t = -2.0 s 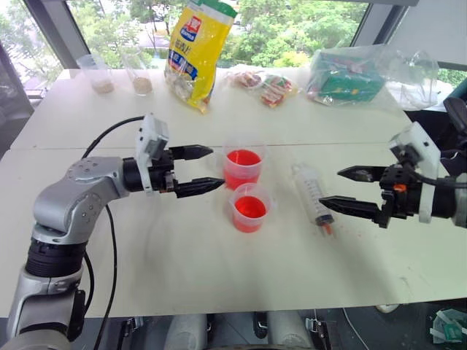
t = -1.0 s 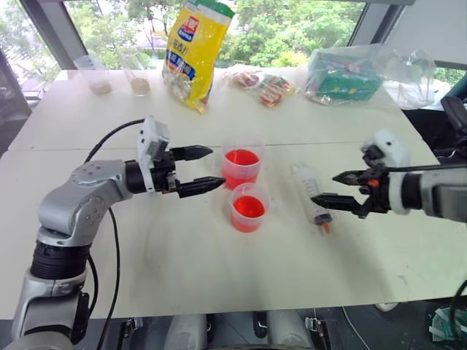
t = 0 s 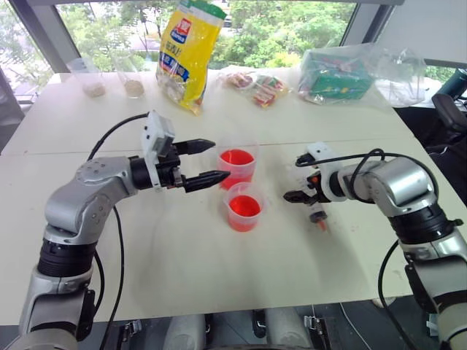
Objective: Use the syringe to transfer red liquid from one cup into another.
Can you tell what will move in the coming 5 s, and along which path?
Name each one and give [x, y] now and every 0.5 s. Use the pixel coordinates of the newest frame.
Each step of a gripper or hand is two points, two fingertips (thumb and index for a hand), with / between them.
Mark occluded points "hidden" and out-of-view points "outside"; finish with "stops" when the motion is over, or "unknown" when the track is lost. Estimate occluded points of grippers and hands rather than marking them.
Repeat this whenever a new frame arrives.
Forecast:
clear plastic syringe: [307, 193] [308, 177] [290, 67] [250, 101] [246, 120] [241, 134] [239, 135] [238, 140] [238, 137] [237, 135] [236, 133]
left gripper: [216, 144]/[231, 173] [212, 135]/[228, 164] [205, 102]/[222, 128] [207, 86]/[225, 111] [223, 90]/[241, 117] [235, 95]/[253, 122] [240, 101]/[256, 126] [238, 110]/[244, 114] [237, 104]/[244, 107] [236, 100]/[242, 104] [234, 96]/[241, 101]
right gripper: [283, 196]/[304, 185] [289, 175]/[305, 167] [271, 59]/[295, 49] [234, 96]/[257, 91] [230, 119]/[252, 110] [228, 135]/[248, 124] [227, 139]/[248, 128] [223, 142]/[244, 131] [223, 138]/[244, 128] stops

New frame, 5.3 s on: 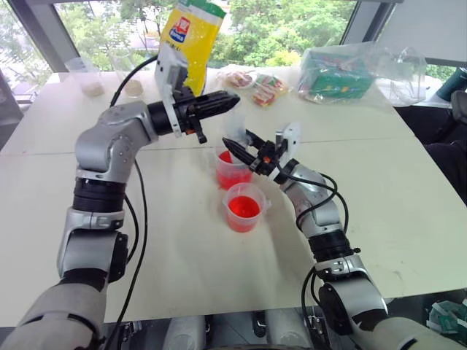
clear plastic syringe: [236, 131] [237, 136] [240, 142] [242, 149] [242, 153] [243, 154] [242, 153] [240, 154] [250, 138] [275, 158] [301, 178]
left gripper: [233, 94]/[240, 98] [224, 91]/[235, 105] [217, 88]/[229, 108] [209, 86]/[223, 111] [226, 89]/[237, 109] [239, 97]/[246, 107] [237, 102]/[244, 107] [236, 104]/[243, 109] [217, 84]/[231, 109] [215, 107]/[229, 134] [214, 130]/[227, 159]
right gripper: [222, 138]/[243, 128] [223, 143]/[245, 133] [224, 150]/[247, 138] [225, 157]/[249, 144] [225, 162]/[249, 147] [226, 162]/[249, 148] [224, 158]/[247, 144] [222, 155]/[245, 141] [231, 137]/[255, 127] [257, 153]/[281, 144] [282, 169]/[307, 162]
human hand: outside outside outside outside outside [457, 158]/[456, 168] [456, 156]/[455, 166] [458, 158]/[456, 167] [462, 167]/[463, 178] outside outside

